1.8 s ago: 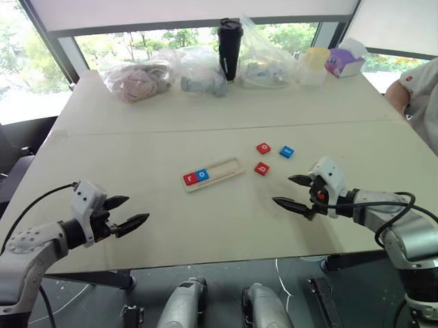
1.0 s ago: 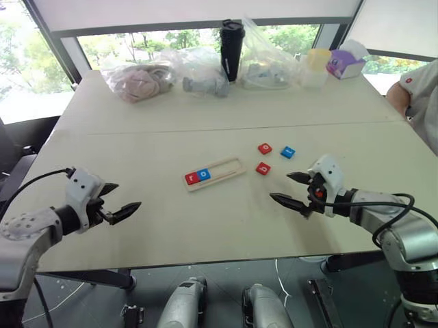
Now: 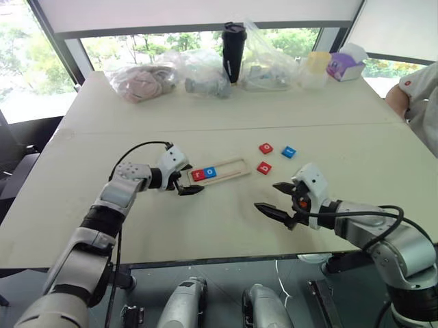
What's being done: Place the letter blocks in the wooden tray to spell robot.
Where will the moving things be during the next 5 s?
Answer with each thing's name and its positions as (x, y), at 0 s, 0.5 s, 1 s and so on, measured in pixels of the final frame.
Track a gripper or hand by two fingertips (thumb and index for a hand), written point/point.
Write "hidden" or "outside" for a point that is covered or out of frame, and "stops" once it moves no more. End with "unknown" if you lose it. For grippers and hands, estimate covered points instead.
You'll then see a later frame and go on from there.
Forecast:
wooden tray: (219, 172) (218, 187) (215, 200) (211, 205) (209, 205) stops
red letter r block: (198, 176) (197, 187) (194, 197) (189, 201) (187, 202) stops
blue letter o block: (209, 172) (209, 185) (207, 197) (203, 202) (201, 202) stops
red letter b block: (264, 168) (263, 168) (263, 168) (261, 167) (258, 167) (263, 174) (272, 187) (277, 199) (273, 203) (273, 203) (264, 197)
red letter o block: (266, 148) (264, 148) (265, 148) (262, 147) (260, 147) (259, 147) stops
blue letter t block: (289, 152) (288, 152) (288, 152) (285, 151) (282, 150) stops
left gripper: (193, 167)/(205, 187) (194, 177)/(200, 200) (193, 187)/(194, 212) (184, 187)/(184, 213) (171, 178)/(177, 203) (170, 175)/(179, 201) (176, 179)/(186, 205) (182, 181)/(192, 208) (178, 185)/(186, 214) (172, 197)/(178, 229) (166, 203)/(172, 234)
right gripper: (272, 185)/(254, 204) (281, 183)/(262, 201) (287, 182)/(267, 199) (283, 176)/(264, 194) (271, 167)/(255, 184) (269, 171)/(256, 184) (277, 182)/(265, 191) (283, 192)/(271, 197) (287, 188)/(275, 204) (280, 191)/(274, 209) (266, 191)/(263, 205)

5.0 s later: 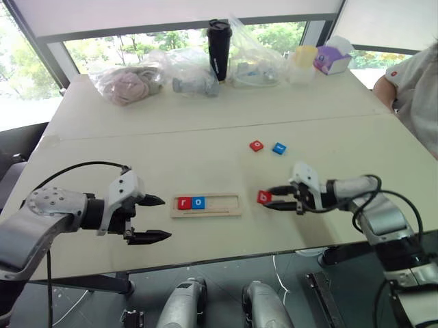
red letter b block: (264, 197) (216, 204) (215, 202) (216, 200) (215, 201) (214, 201) (213, 200) (212, 200) (211, 201) (210, 205) (208, 207)
left gripper: (166, 203)/(172, 234) (164, 200)/(172, 232) (165, 196)/(173, 227) (166, 194)/(174, 224) (165, 192)/(174, 221) (166, 190)/(174, 220) (168, 189)/(177, 219) (169, 189)/(178, 219) (169, 191)/(178, 220) (170, 186)/(181, 215) (169, 169)/(181, 196)
right gripper: (266, 191)/(263, 205) (218, 197)/(216, 213) (217, 195)/(214, 210) (215, 184)/(211, 208) (224, 170)/(219, 199) (228, 169)/(224, 198) (223, 175)/(222, 205) (223, 164)/(219, 193) (217, 164)/(214, 193) (229, 147)/(221, 173) (252, 136)/(237, 155)

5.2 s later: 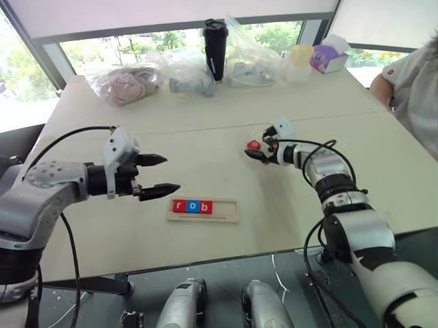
red letter o block: (254, 145) (252, 145) (260, 164) (270, 188) (271, 190) (271, 192) (270, 193) (264, 193) (265, 194) stops
left gripper: (168, 159)/(181, 186) (159, 153)/(174, 177) (171, 155)/(186, 182) (187, 159)/(200, 187) (185, 163)/(196, 193) (182, 168)/(192, 198) (181, 171)/(190, 202) (181, 172)/(191, 202) (180, 170)/(191, 199) (181, 168)/(192, 196) (181, 167)/(193, 195)
right gripper: (263, 135)/(244, 150) (257, 139)/(248, 150) (265, 159)/(255, 168) (275, 184)/(264, 191) (273, 181)/(269, 196) (272, 178)/(274, 201) (268, 175)/(276, 203) (270, 188)/(271, 193) (271, 182)/(270, 201) (270, 183)/(262, 205) (271, 181)/(260, 199)

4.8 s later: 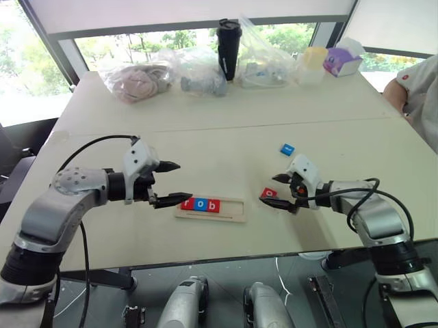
red letter o block: (269, 195) (268, 194) (243, 199) (226, 204) (225, 206) (227, 207) (225, 207) (226, 205) (226, 204) (221, 205) (221, 204)
left gripper: (181, 167)/(192, 195) (181, 167)/(193, 195) (185, 181)/(193, 212) (190, 192)/(196, 226) (191, 194)/(197, 228) (189, 194)/(196, 228) (183, 194)/(191, 226) (180, 195)/(188, 226) (183, 175)/(193, 205) (185, 149)/(199, 177) (182, 153)/(197, 179)
right gripper: (271, 178)/(259, 198) (271, 185)/(262, 200) (246, 192)/(242, 207) (227, 196)/(225, 213) (226, 192)/(223, 214) (228, 179)/(225, 209) (235, 185)/(232, 217) (237, 184)/(231, 215) (263, 135)/(248, 159) (279, 135)/(262, 150) (284, 141)/(269, 154)

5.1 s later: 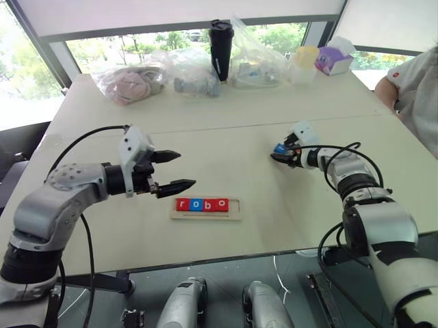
blue letter t block: (281, 149) (288, 150) (271, 183) (268, 193) (267, 193) (267, 193) (254, 195) (241, 202) (237, 204) (235, 205) (233, 205)
left gripper: (181, 155)/(196, 181) (182, 159)/(196, 188) (188, 164)/(200, 192) (189, 167)/(201, 195) (187, 172)/(197, 202) (182, 178)/(191, 211) (182, 179)/(191, 211) (184, 177)/(192, 209) stops
right gripper: (285, 141)/(270, 155) (293, 146)/(283, 153) (276, 179)/(266, 185) (290, 160)/(268, 175) (284, 164)/(275, 187) (271, 182)/(270, 197) (257, 188)/(256, 202) (245, 195)/(243, 210) (241, 196)/(238, 212) (238, 197)/(235, 213) (237, 197)/(234, 213)
person's hand: outside outside outside (425, 112)/(424, 121) (436, 99)/(437, 107) outside outside outside outside outside outside

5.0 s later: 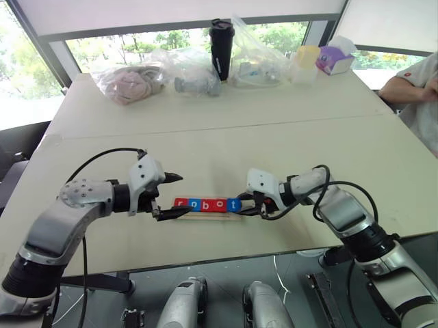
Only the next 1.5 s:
left gripper: (183, 178)/(192, 208) (183, 176)/(194, 204) (177, 174)/(190, 201) (172, 173)/(186, 198)
right gripper: (237, 197)/(234, 213) (235, 169)/(231, 191) (241, 173)/(236, 195) (248, 177)/(241, 198)

